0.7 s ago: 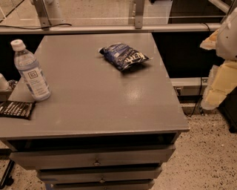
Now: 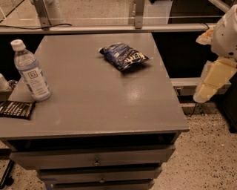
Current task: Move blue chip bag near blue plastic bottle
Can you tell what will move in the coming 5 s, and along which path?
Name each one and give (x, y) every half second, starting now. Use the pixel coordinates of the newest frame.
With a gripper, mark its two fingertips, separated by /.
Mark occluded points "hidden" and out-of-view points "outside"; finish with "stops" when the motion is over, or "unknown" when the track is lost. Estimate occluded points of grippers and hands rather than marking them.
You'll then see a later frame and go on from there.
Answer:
blue chip bag: (124, 56) (124, 56) (124, 56) (123, 55) (121, 52) (122, 51) (124, 50) (116, 52) (93, 62) (76, 74) (66, 82)
robot gripper: (199, 100)/(198, 40) (171, 78)/(175, 28) (149, 69)/(156, 27) (135, 66)/(141, 34) (130, 63)/(134, 46) (131, 62)/(132, 55) (128, 58)/(128, 52) (117, 55)/(117, 50) (97, 61)/(96, 55) (80, 76)/(79, 70) (70, 86)/(69, 81)

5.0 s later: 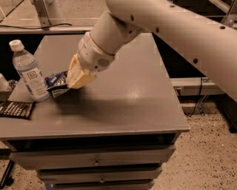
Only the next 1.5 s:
robot gripper: (70, 86)/(69, 81) (71, 87)/(69, 81) (77, 93)/(69, 75) (85, 102)/(70, 66)

